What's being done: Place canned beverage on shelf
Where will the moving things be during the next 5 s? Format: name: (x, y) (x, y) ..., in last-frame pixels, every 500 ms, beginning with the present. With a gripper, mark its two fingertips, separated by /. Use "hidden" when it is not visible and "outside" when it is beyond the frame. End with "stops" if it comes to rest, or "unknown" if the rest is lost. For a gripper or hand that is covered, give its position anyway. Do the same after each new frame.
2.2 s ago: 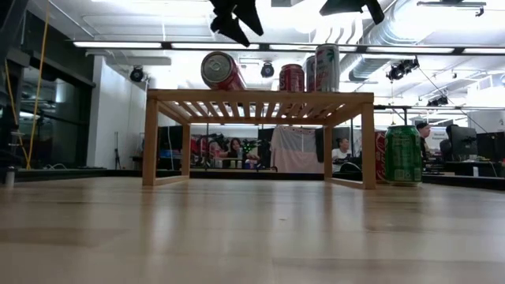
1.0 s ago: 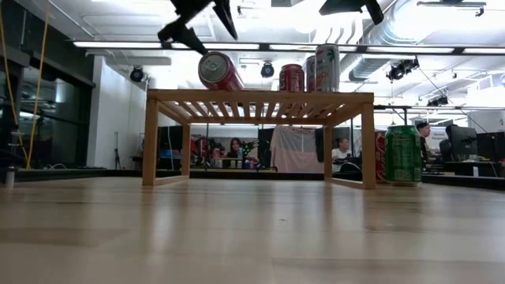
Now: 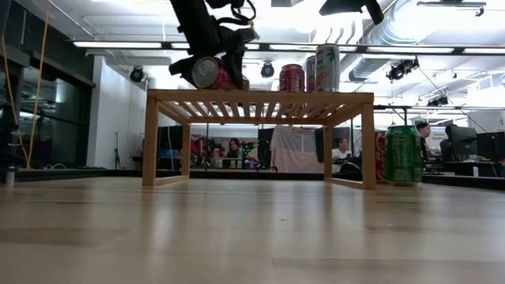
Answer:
red Coca-Cola can: (219, 75) (222, 44) (224, 14) (227, 0) (231, 0) (237, 3) (273, 24) (307, 43) hidden hidden hidden
robot's left gripper: (212, 104)/(238, 95) (226, 59)/(238, 54) (230, 10)/(232, 3) (234, 6)/outside (240, 3)/outside (245, 7)/outside (221, 19)/(222, 3) (211, 13)/outside outside outside outside
robot's right gripper: (320, 15)/(320, 15) (313, 3)/(313, 3) outside outside outside outside (284, 4)/(284, 21) (306, 15)/(309, 33) outside outside outside

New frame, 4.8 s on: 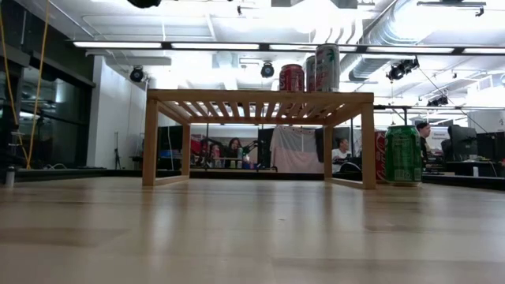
red Coca-Cola can: hidden hidden hidden hidden (230, 0) hidden hidden (241, 23) (244, 29) (250, 39) (252, 39)
robot's left gripper: outside outside outside outside outside outside outside outside (263, 33)/(264, 13) (261, 36)/(265, 24) (263, 33)/(267, 21)
robot's right gripper: outside outside outside outside outside outside outside outside outside/(282, 4) outside/(264, 11) (254, 9)/(261, 25)

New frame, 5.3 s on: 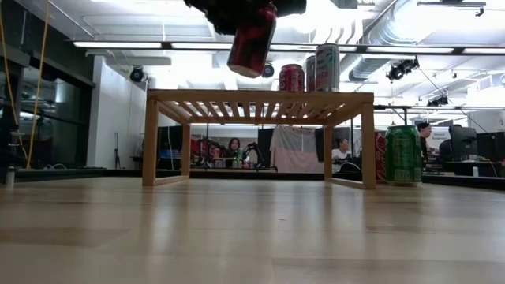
red Coca-Cola can: (252, 39) (268, 42) (284, 51) (294, 64) (296, 69) stops
robot's left gripper: (263, 33)/(267, 21) (261, 32)/(266, 17) (232, 42)/(240, 33) stops
robot's right gripper: (256, 12)/(261, 24) (261, 8)/(265, 20) (277, 9)/(290, 22) (283, 53)/(300, 57) (285, 57)/(303, 61) (279, 54)/(303, 60) (291, 21)/(298, 28) (303, 30)/(298, 34) (300, 44)/(295, 52) (298, 57)/(293, 63) (297, 55)/(295, 61)

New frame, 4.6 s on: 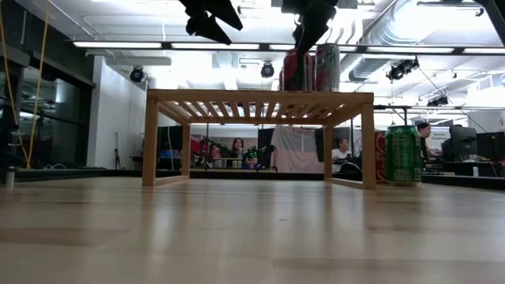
red Coca-Cola can: (297, 73) (297, 69) (290, 67) (295, 72) (293, 72) (290, 72) (290, 72) (290, 72) (291, 72) (292, 71) (296, 62)
robot's right gripper: (299, 57)/(294, 63) (293, 50)/(296, 57) (286, 48)/(304, 55) (289, 57)/(307, 62) (282, 54)/(303, 61) (276, 51)/(296, 59) (287, 33)/(294, 42) (299, 44)/(293, 50) (293, 54)/(287, 59) (291, 60)/(286, 65) (291, 45)/(300, 49)

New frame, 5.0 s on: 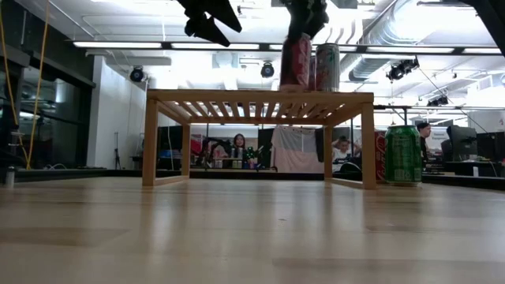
red Coca-Cola can: (296, 62) (301, 70) (301, 70) (302, 71) (303, 72) stops
robot's left gripper: (229, 46)/(241, 32) (229, 46)/(241, 32) (229, 46)/(241, 32) (229, 46)/(241, 32) (229, 46)/(241, 32) (229, 46)/(241, 32) (230, 45)/(240, 32) (237, 15)/outside (219, 21)/outside stops
robot's right gripper: (291, 45)/(300, 49) (293, 57)/(309, 60) (293, 58)/(309, 62) (289, 57)/(307, 61) (280, 45)/(297, 52) (308, 16)/(309, 16) (315, 53)/(315, 53) (311, 66)/(311, 66) (309, 74)/(309, 74) (306, 72)/(306, 72) (305, 69)/(305, 69)

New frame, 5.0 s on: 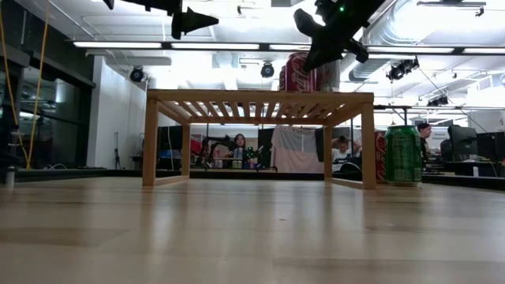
robot's right gripper: (305, 69)/(305, 69) (303, 69)/(303, 69) (301, 68)/(301, 68) (298, 60)/(298, 60) (349, 37)/(349, 37) (375, 98)/(395, 101) (369, 114)/(399, 117) (368, 125)/(396, 125) (374, 113)/(400, 113) (378, 114)/(409, 118) (370, 123)/(400, 130)

